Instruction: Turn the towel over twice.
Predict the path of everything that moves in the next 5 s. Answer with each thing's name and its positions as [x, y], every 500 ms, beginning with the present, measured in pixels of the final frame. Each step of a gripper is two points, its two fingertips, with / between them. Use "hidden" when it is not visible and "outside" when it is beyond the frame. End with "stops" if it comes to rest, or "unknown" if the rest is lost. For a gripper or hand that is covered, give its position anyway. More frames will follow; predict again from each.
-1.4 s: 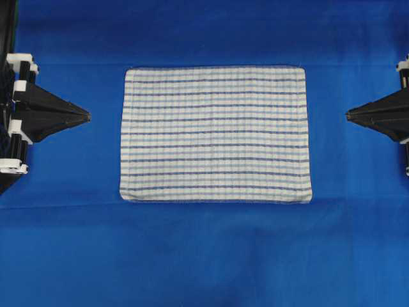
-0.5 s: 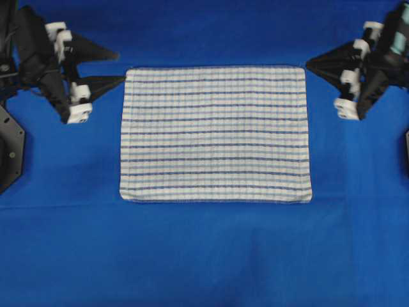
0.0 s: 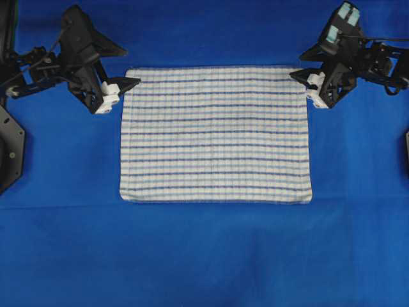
blue-striped white towel: [215, 135] [216, 125] [216, 115] [216, 85] [218, 34] [223, 16] [226, 36] [221, 81] [217, 110] [215, 118] [217, 126]
robot's left gripper: [128, 46]/[144, 80] [130, 55]/[142, 77] [133, 62]/[135, 65] [135, 14]/[137, 17] outside outside [131, 32]/[132, 36] [130, 117]/[130, 122] [125, 159]/[125, 163] [125, 169]/[125, 173] [127, 153]/[122, 189]
robot's right gripper: [289, 81]/[305, 52] [288, 78]/[301, 57] [291, 71]/[298, 61] [301, 23]/[309, 12] outside outside [327, 49]/[333, 34] [315, 124]/[318, 111] [310, 167]/[312, 154] [308, 176]/[310, 163] [302, 195]/[306, 158]

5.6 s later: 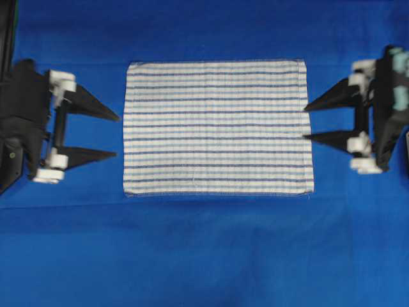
blue-striped white towel: [217, 128] [217, 128] [217, 128] [217, 128] [217, 128] [218, 126] [217, 93] [219, 57] [223, 32] [224, 69] [222, 110]
robot's left gripper: [123, 117]/[119, 157] [97, 88]/[95, 131] [115, 57]/[124, 93] [131, 47]/[143, 77] [133, 51]/[142, 68] [137, 61]/[138, 64] [133, 20]/[134, 23] outside outside [124, 78]/[125, 83] [129, 165]/[129, 169]
robot's right gripper: [306, 146]/[308, 101] [318, 117]/[323, 69] [299, 76]/[315, 39] [291, 73]/[308, 45] [292, 76]/[307, 52] [296, 69]/[302, 59] [296, 38]/[304, 27] outside outside [327, 87]/[332, 72] [307, 153]/[311, 139]

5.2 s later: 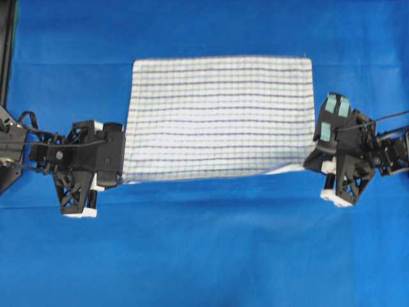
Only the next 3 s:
blue-striped white towel: [220, 118] [218, 134] [217, 136] stops
robot's left gripper: [126, 182]/[125, 186] [124, 198]/[123, 202] [127, 196]/[126, 202] [135, 171]/[129, 211] [136, 121]/[133, 164] [115, 82]/[115, 129] [93, 68]/[93, 117]
robot's right gripper: [305, 173]/[308, 159] [305, 195]/[307, 181] [302, 202]/[307, 173] [298, 192]/[304, 154] [309, 148]/[314, 102] [328, 119]/[337, 72] [345, 98]/[358, 50]

